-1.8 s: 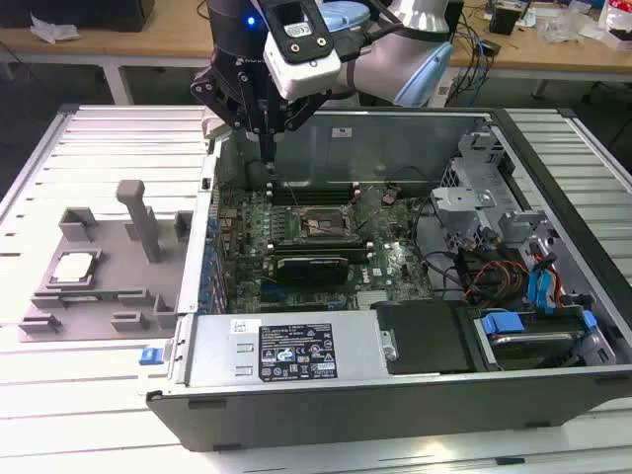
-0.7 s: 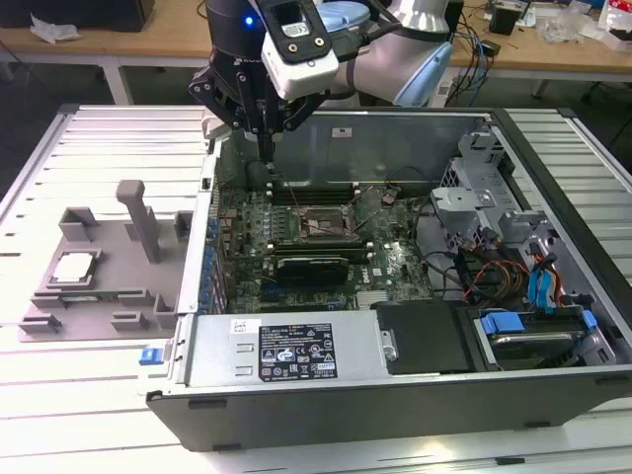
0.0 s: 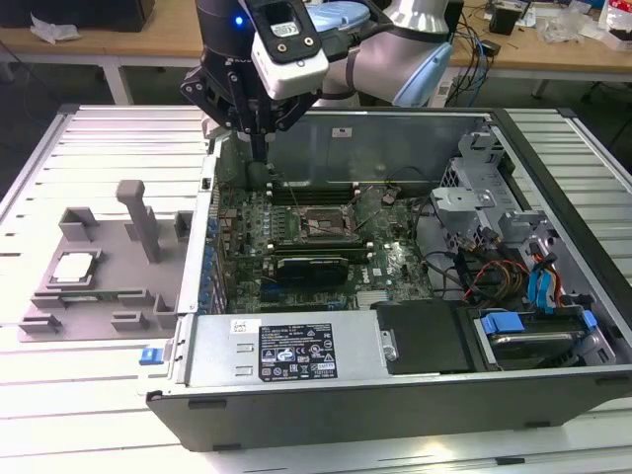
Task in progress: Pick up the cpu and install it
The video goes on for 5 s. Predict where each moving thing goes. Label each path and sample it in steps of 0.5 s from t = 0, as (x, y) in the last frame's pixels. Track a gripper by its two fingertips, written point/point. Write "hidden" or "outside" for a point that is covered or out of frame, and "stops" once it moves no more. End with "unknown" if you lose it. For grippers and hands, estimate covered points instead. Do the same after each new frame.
gripper: (263, 163)/(262, 163) (258, 163)/(257, 163) (249, 163)/(249, 163) (241, 163)/(240, 163) (231, 164)/(231, 164) (224, 164)/(224, 164) (214, 164)/(213, 164) (202, 164)/(202, 164) (195, 164)/(194, 164) (182, 165)/(182, 165) (172, 165)/(172, 165)

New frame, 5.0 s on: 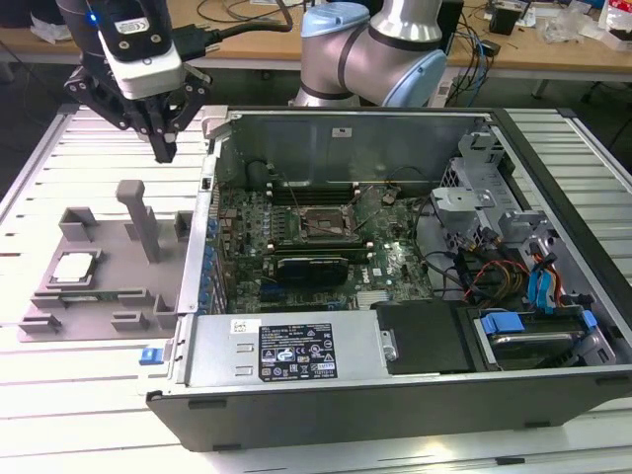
gripper: (172, 165)/(172, 165) (158, 165)/(157, 165) (145, 165)/(144, 165) (131, 166)/(130, 166) (114, 168)/(114, 168) (104, 171)/(104, 171) (93, 176)/(93, 176) (79, 182)/(79, 182) (70, 189)/(70, 189) (64, 195)/(64, 195) (59, 200)/(59, 200)

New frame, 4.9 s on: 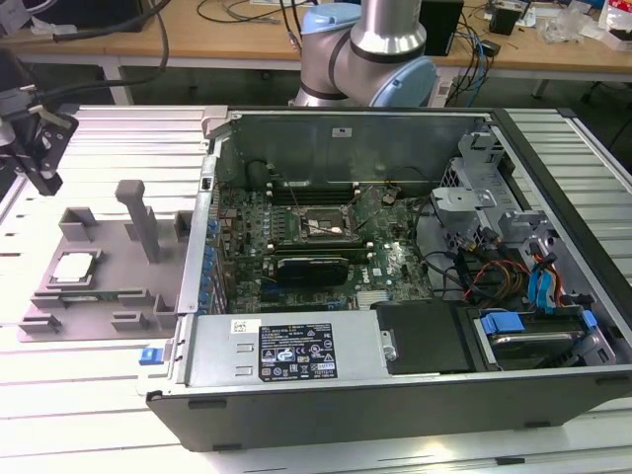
gripper: (60, 199)/(60, 199) (58, 201)/(58, 201) (57, 201)/(56, 201) (57, 201)/(56, 201) (58, 205)/(57, 205) (58, 210)/(58, 210) (59, 217)/(59, 217) (64, 227)/(64, 227) (65, 234)/(65, 234) (67, 240)/(67, 240) (69, 243)/(68, 243)

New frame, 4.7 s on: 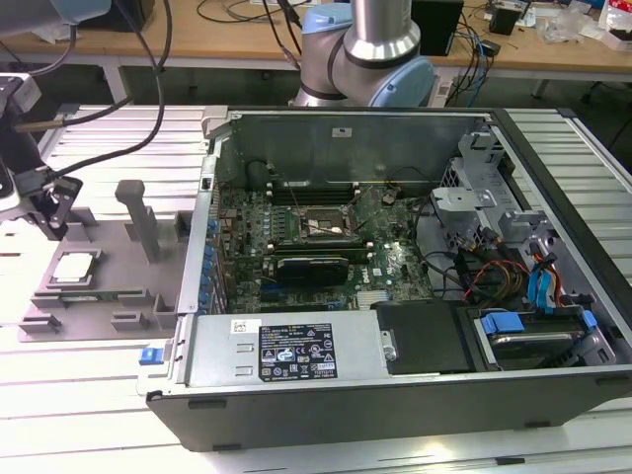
gripper: (68, 241)/(68, 241) (69, 243)/(68, 243) (69, 244)/(69, 244) (70, 247)/(70, 247) (73, 255)/(73, 255) (74, 257)/(74, 257) (82, 257)/(65, 257) (91, 256)/(54, 256) (94, 260)/(57, 260) (96, 262)/(59, 263) (96, 263)/(59, 265)

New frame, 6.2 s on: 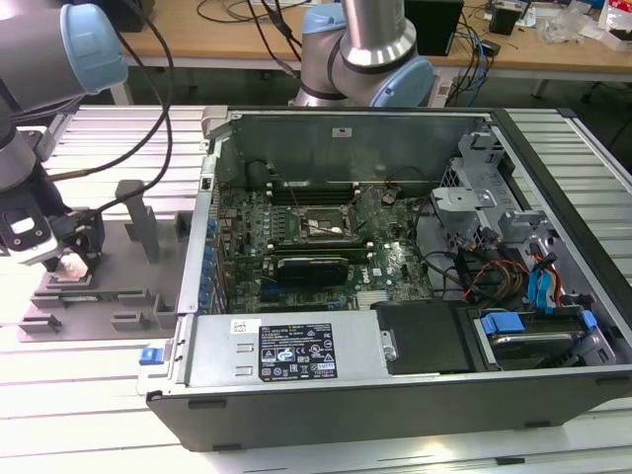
silver square CPU chip: (73, 267) (73, 267) (73, 267) (73, 267) (72, 265) (69, 263) (60, 250) (51, 237) (42, 225) (36, 216) (33, 213)
gripper: (101, 268)/(65, 271) (101, 269)/(66, 271) (101, 269)/(65, 272) (101, 270)/(66, 272) (100, 270)/(68, 273) (98, 267)/(65, 269) (90, 256)/(57, 258) (79, 239)/(44, 241) (74, 230)/(37, 232) (69, 223)/(32, 226) (69, 223)/(32, 225)

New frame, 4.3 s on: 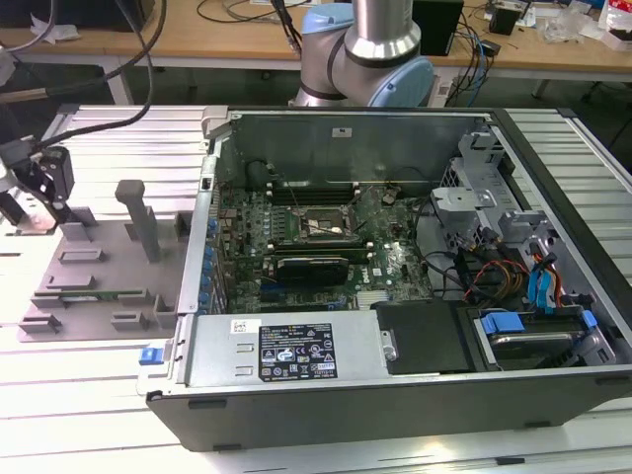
silver square CPU chip: (37, 217) (34, 214) (32, 211) (30, 208) (22, 197) (15, 186) (8, 175) (1, 161) (0, 151) (1, 150) (8, 150)
gripper: (70, 225)/(34, 228) (69, 223)/(32, 225) (69, 223)/(32, 225) (66, 219)/(29, 221) (56, 203)/(17, 205) (55, 202)/(15, 204) (44, 185)/(2, 187) (35, 170)/outside (29, 162)/outside (34, 162)/outside (46, 162)/(2, 164)

